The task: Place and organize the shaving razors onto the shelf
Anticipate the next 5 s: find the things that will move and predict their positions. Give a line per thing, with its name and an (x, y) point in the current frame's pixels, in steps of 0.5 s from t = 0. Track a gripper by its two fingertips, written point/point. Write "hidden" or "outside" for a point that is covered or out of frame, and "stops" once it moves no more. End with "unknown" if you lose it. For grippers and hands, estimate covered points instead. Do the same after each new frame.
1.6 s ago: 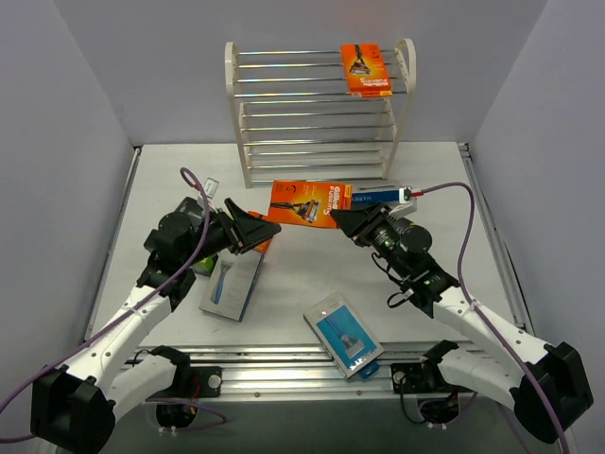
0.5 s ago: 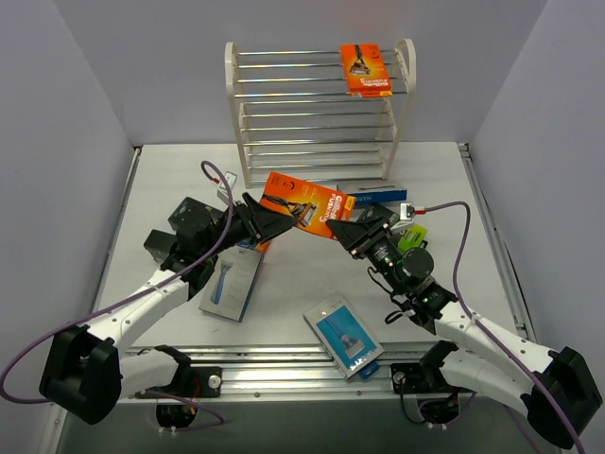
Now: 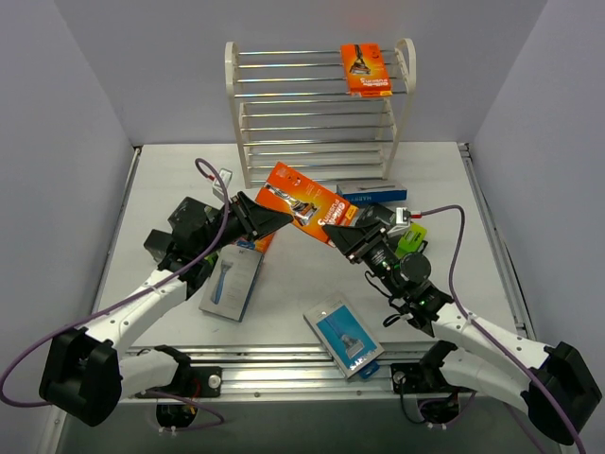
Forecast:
orange razor box: (305, 205) (299, 209) (295, 211) (295, 212) (296, 212) (298, 212) (306, 208) (308, 153) (301, 80) (299, 46) (320, 41)
robot's left gripper: (289, 218)/(291, 215) (283, 221)/(285, 219) (277, 223)/(279, 221) (278, 221)/(280, 220) (279, 222)/(281, 220) (278, 222)/(284, 218) (248, 216)/(261, 209) (221, 216)/(241, 212) (219, 229)/(241, 225) (224, 231)/(246, 227) (226, 231)/(247, 228)
robot's right gripper: (325, 226)/(326, 227) (321, 232)/(324, 234) (321, 233)/(325, 235) (318, 236)/(321, 237) (316, 235)/(318, 236) (319, 233)/(320, 234) (327, 231)/(328, 232) (327, 174)/(328, 176) (310, 98)/(312, 101) (310, 72)/(311, 75) (326, 66)/(327, 70)

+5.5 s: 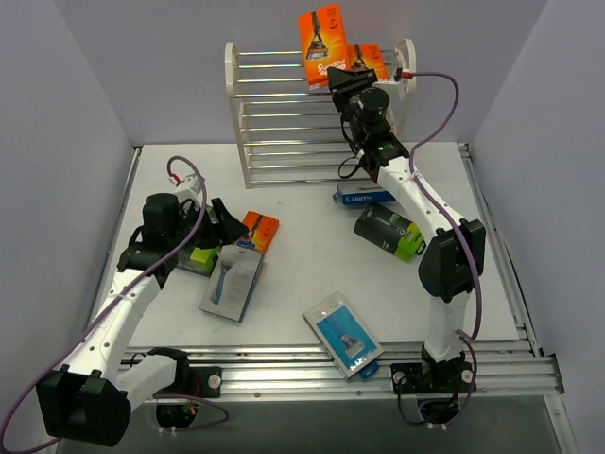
orange razor box: (324, 46) (322, 55) (320, 64) stops
robot's left gripper: (226, 232)/(248, 229) (227, 233)/(249, 229) (228, 233)/(250, 230) (229, 234)/(250, 230) (229, 234)/(250, 230) (229, 234)/(250, 231) (229, 234)/(251, 231) (229, 234)/(251, 231) (227, 235)/(249, 232) (217, 236)/(242, 231) (213, 237)/(240, 231)
robot's right gripper: (330, 68)/(332, 72) (324, 74)/(326, 78) (325, 68)/(329, 79) (324, 63)/(330, 79) (322, 60)/(330, 80) (324, 65)/(331, 85) (324, 74)/(332, 94) (320, 78)/(328, 98) (325, 95)/(334, 115) (358, 150)/(372, 161) (334, 215)/(350, 218)

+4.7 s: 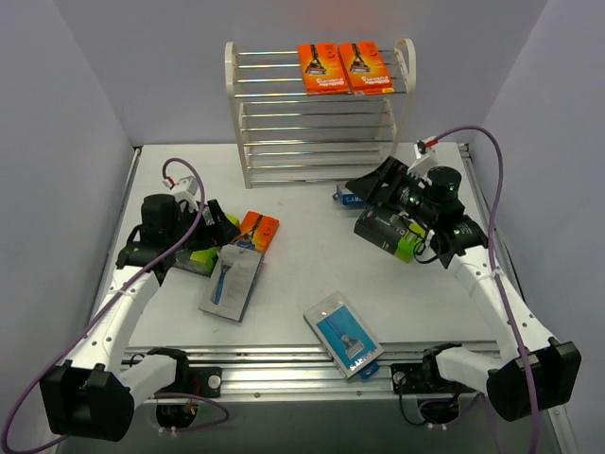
orange razor box: (251, 242) (251, 242) (251, 242) (251, 242) (253, 243) (270, 247) (286, 253) (296, 265) stops
grey razor pack: (232, 282) (232, 282) (232, 282) (232, 282) (232, 282) (237, 283) (241, 285) (243, 290) stops
black and green razor box: (203, 222) (203, 222) (203, 222) (201, 222) (201, 222) (221, 220) (240, 218) (255, 222) (255, 223) (250, 223) (239, 220)
robot's left gripper: (213, 235)/(239, 231) (217, 235)/(244, 229) (233, 226)/(261, 224) (235, 232)/(262, 231) (234, 231)/(262, 231) (246, 229)/(273, 229) (278, 233)/(303, 237) (290, 242)/(314, 248) (289, 244)/(313, 250) (286, 244)/(310, 251) (265, 241)/(291, 247)
robot's right gripper: (349, 183)/(365, 190) (321, 232)/(336, 232) (326, 257)/(341, 256) (331, 257)/(346, 255) (331, 256)/(346, 254) (331, 257)/(347, 255) (335, 255)/(351, 253) (342, 263)/(354, 263) (325, 270)/(335, 271) (319, 271)/(328, 274) (312, 269)/(321, 272)

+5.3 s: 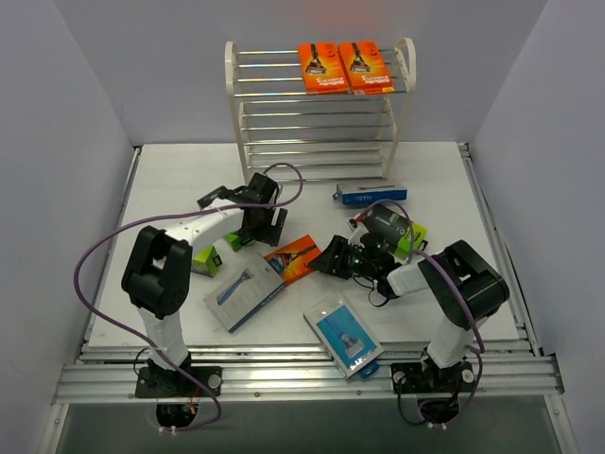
orange razor box: (289, 262) (286, 258) (285, 258) (285, 258) (287, 259) (295, 261) (300, 262) (303, 260) (302, 257) stops
grey razor pack: (245, 292) (244, 296) (244, 297) (244, 298) (245, 299) (250, 303) (254, 304) (257, 305) (262, 310) (265, 314) (265, 314)
robot's left gripper: (246, 237)/(273, 245) (250, 230)/(277, 239) (266, 243)/(292, 249) (271, 248)/(294, 249) (277, 249)/(290, 249) (283, 248)/(288, 248) (289, 248)/(291, 247) (293, 246)/(295, 246) (302, 238)/(303, 238) (313, 238)/(313, 238) (300, 235)/(307, 233)
robot's right gripper: (309, 265)/(317, 268) (302, 252)/(311, 255) (299, 247)/(307, 250) (302, 253)/(309, 256) (304, 256)/(312, 259) (306, 257)/(314, 260) (309, 254)/(319, 257) (311, 251)/(322, 256) (314, 247)/(325, 252) (309, 235)/(320, 240) (310, 237)/(322, 242)

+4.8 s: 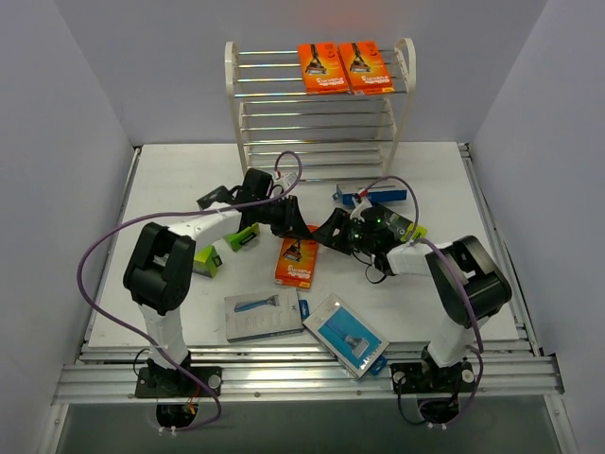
robot's left gripper: (309, 238)/(312, 237) (284, 236)/(294, 234) (276, 242)/(286, 241) (274, 240)/(284, 239) (272, 234)/(282, 233) (272, 233)/(282, 232) (271, 232)/(283, 231) (256, 224)/(282, 223) (251, 218)/(276, 218) (242, 218)/(269, 218) (237, 217)/(266, 216)
robot's right gripper: (309, 236)/(321, 241) (311, 243)/(322, 247) (308, 251)/(319, 255) (302, 234)/(312, 240) (288, 222)/(297, 227) (297, 216)/(309, 221) (303, 240)/(316, 246) (296, 260)/(310, 268) (295, 267)/(310, 276) (290, 268)/(307, 279) (287, 274)/(305, 286)

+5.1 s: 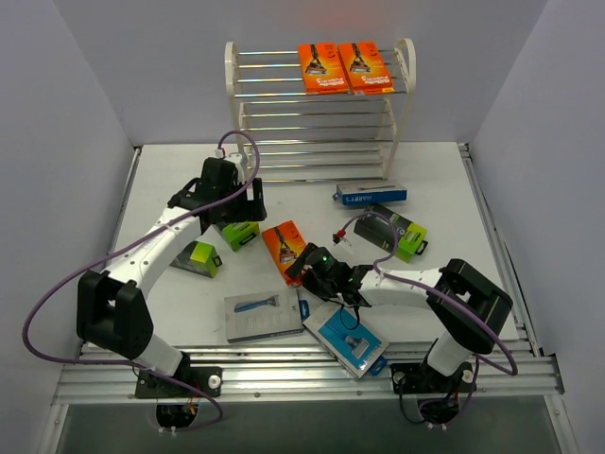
orange razor box: (291, 253) (290, 252) (287, 249) (286, 248) (284, 247) (289, 242) (293, 241) stops
robot's left gripper: (237, 216)/(266, 215) (232, 212)/(262, 211) (228, 210)/(259, 208) (235, 209)/(251, 209) (229, 210)/(254, 209) (229, 210)/(253, 209) (234, 211)/(260, 211) (251, 250)/(274, 238) (280, 265)/(289, 244) (290, 275)/(298, 251) (292, 280)/(300, 255)
robot's right gripper: (288, 271)/(306, 284) (293, 263)/(307, 276) (293, 261)/(303, 271) (297, 265)/(299, 268) (297, 264)/(299, 266) (306, 249)/(307, 251) (313, 252)/(313, 252) (312, 250)/(312, 250) (309, 245)/(309, 245) (308, 249)/(308, 249) (308, 251)/(308, 251)

